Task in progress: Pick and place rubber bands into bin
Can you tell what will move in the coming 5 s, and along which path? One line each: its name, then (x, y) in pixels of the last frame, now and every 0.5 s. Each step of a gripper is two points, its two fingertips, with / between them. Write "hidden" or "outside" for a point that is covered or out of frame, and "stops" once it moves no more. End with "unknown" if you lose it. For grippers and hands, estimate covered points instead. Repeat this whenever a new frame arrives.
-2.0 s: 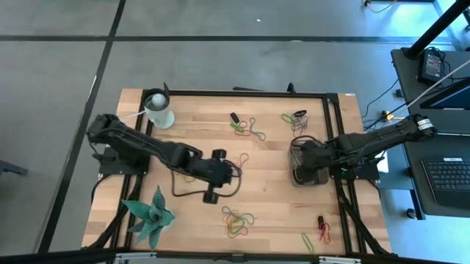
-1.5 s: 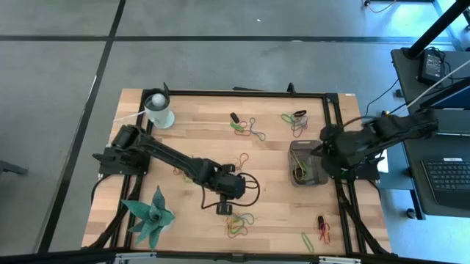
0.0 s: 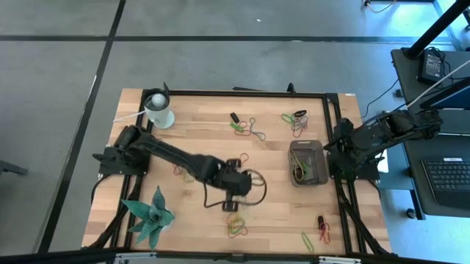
gray rubber band: (248, 194) (274, 158) (290, 141) (303, 151) (303, 161) (303, 163) (304, 164) stops
robot's left gripper: (242, 188)/(242, 188) (274, 148)/(274, 148) (293, 131)/(293, 131) (306, 144)/(306, 144) (304, 162)/(304, 162) (318, 147)/(318, 147) (309, 161)/(309, 161) (302, 165)/(302, 167) (307, 159)/(306, 166) (287, 155)/(287, 155) (253, 159)/(253, 159)
robot's right gripper: (324, 150)/(324, 149) (324, 150)/(324, 149) (324, 151)/(324, 150) (323, 149)/(323, 148) (323, 149)/(323, 148) (323, 149)/(323, 148) (323, 149)/(323, 148) (323, 149)/(323, 148) (323, 149)/(323, 148) (322, 149)/(322, 149) (305, 166)/(305, 166)

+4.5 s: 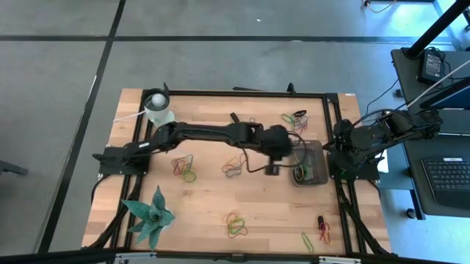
robot's left gripper: (287, 155)/(287, 155) (253, 159)/(253, 159) (216, 161)/(216, 161) (204, 155)/(204, 155) (201, 156)/(201, 156) (201, 155)/(201, 155) (202, 155)/(202, 155) (202, 153)/(202, 153) stops
robot's right gripper: (322, 149)/(322, 149) (305, 166)/(305, 166) (304, 202)/(304, 201) (310, 234)/(313, 233) (305, 243)/(311, 240) (306, 244)/(306, 244) (294, 209)/(294, 209) (293, 163)/(293, 163) (305, 168)/(305, 167) (303, 168)/(306, 166) (308, 166)/(313, 162)

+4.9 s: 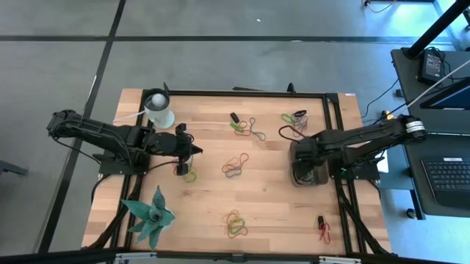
robot's left gripper: (203, 151)/(203, 151) (203, 151)/(203, 151) (203, 150)/(203, 150) (203, 151)/(203, 151) (203, 147)/(203, 147) (218, 142)/(218, 142) (199, 142)/(199, 142) (184, 149)/(188, 152) (185, 151)/(189, 154) (188, 150)/(191, 155) (187, 158)/(188, 160)
robot's right gripper: (308, 166)/(313, 163) (308, 166)/(312, 162) (305, 165)/(308, 163) (307, 168)/(308, 167) (307, 168)/(307, 168) (309, 151)/(309, 151) (299, 141)/(299, 141) stops

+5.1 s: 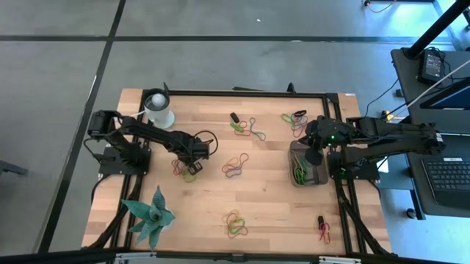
red rubber band: (178, 167) (187, 161) (217, 149) (207, 148) (205, 152) (212, 143) (202, 146) (192, 149) (185, 152) hidden hidden
gray rubber band: (184, 164) (190, 158) (212, 146) (209, 147) (204, 145) (206, 136) (203, 141) (199, 145) stops
robot's left gripper: (189, 158)/(189, 159) (201, 149)/(201, 149) (209, 139)/(209, 139) (209, 141)/(209, 141) (209, 135)/(209, 135) (200, 129)/(200, 129) (188, 138)/(188, 138) (198, 138)/(198, 140) (194, 140)/(196, 146) (185, 152)/(188, 157) (190, 153)/(192, 156)
robot's right gripper: (298, 141)/(299, 141) (298, 141)/(299, 141) (298, 141)/(298, 141) (298, 141)/(298, 141) (293, 141)/(293, 141) (277, 143)/(277, 142) (262, 143)/(262, 143) stops

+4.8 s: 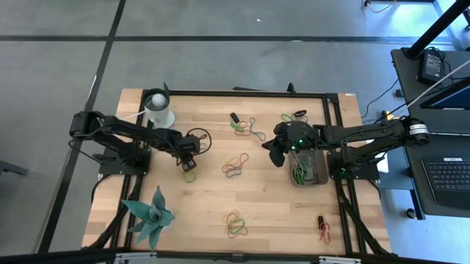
red rubber band: hidden hidden (187, 147) (204, 143) (247, 138) (289, 149) (297, 159) stops
robot's left gripper: (187, 152)/(190, 157) (191, 154)/(191, 155) (193, 147)/(193, 147) (208, 140)/(208, 140) (249, 133)/(249, 133) (297, 139)/(297, 139) (305, 161)/(305, 161) (304, 159)/(304, 164) (277, 155)/(277, 157) (250, 155)/(250, 155) (210, 139)/(210, 139)
robot's right gripper: (262, 146)/(262, 146) (262, 146)/(262, 146) (262, 146)/(262, 146) (263, 146)/(264, 146) (280, 122)/(280, 122) (288, 103)/(288, 102) (289, 107)/(289, 107) (291, 112)/(291, 111) (294, 116)/(294, 115) (294, 116)/(294, 115) (279, 99)/(279, 98)

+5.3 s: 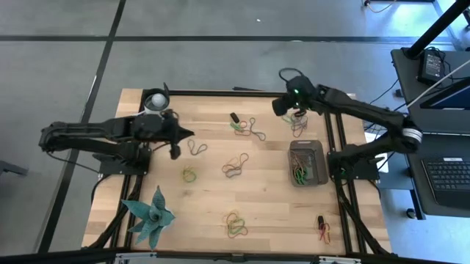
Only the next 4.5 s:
robot's left gripper: (194, 134)/(194, 134) (185, 129)/(185, 129) (179, 128)/(180, 128) (180, 129)/(180, 129) (185, 135)/(185, 135) (187, 140)/(188, 140) stops
robot's right gripper: (281, 98)/(285, 96) (296, 103)/(303, 103) (298, 113)/(305, 112) (301, 115)/(302, 115) (304, 106)/(304, 106) (302, 108)/(304, 107) (299, 112)/(304, 109) (303, 116)/(304, 115) (307, 111)/(307, 111) (315, 108)/(315, 108)

